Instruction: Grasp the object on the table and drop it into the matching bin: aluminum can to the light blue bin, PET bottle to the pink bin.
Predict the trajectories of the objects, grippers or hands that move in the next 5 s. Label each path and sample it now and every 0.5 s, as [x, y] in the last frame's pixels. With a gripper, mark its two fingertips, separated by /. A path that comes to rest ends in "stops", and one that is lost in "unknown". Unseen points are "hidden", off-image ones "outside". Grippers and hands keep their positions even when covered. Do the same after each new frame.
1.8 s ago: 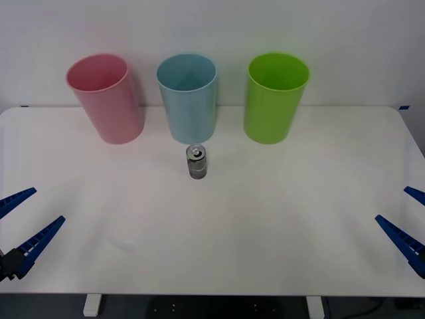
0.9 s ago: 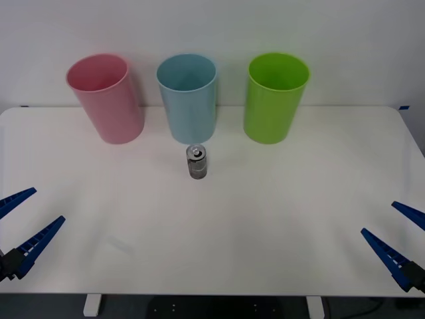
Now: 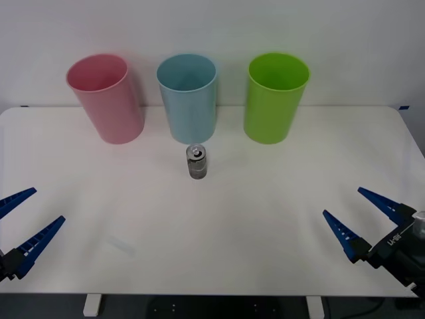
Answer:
robot's right gripper: [329, 212]/[361, 191] [290, 204]/[322, 185] [260, 193]/[295, 178] [231, 199]/[266, 179] [218, 208]/[250, 187] [211, 199]/[242, 180] [208, 185]/[239, 168] [199, 177]/[229, 161] [188, 174]/[218, 157] [185, 167]/[214, 151] [182, 166]/[211, 151]

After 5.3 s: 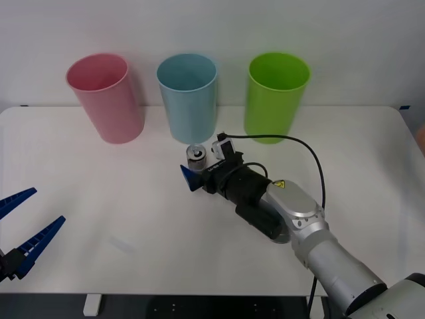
aluminum can: [197, 161] [203, 162] [207, 161] [217, 157] [230, 156] [244, 145] [273, 121] [284, 95] [269, 62] [246, 36] [222, 32]
robot's right gripper: [182, 166]/[210, 151] [194, 159]/[201, 156] [200, 156]/[202, 155] [210, 150]/[212, 149] [223, 149]/[225, 148] [233, 136]/[236, 135] [270, 109]/[272, 108] [272, 84]/[274, 83] [260, 50]/[262, 49] [234, 26]/[236, 25] [208, 24]/[211, 24]

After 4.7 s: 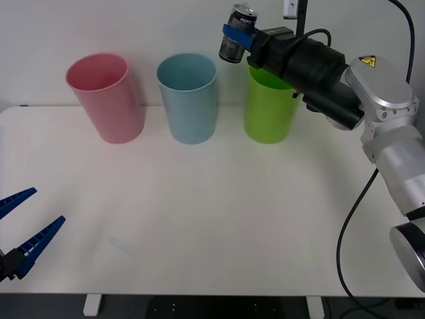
aluminum can: [238, 33] [215, 31] [203, 31] [204, 33] hidden hidden hidden hidden hidden hidden hidden
robot's right gripper: [226, 24]/[228, 24] [202, 23]/[204, 23] [193, 23]/[196, 23] [193, 23]/[196, 23] [183, 20]/[212, 21] [180, 19]/[214, 20] [184, 22]/[218, 21] [203, 40]/[236, 31] [234, 77]/[266, 60] [278, 132]/[308, 106] [330, 192]/[359, 162]

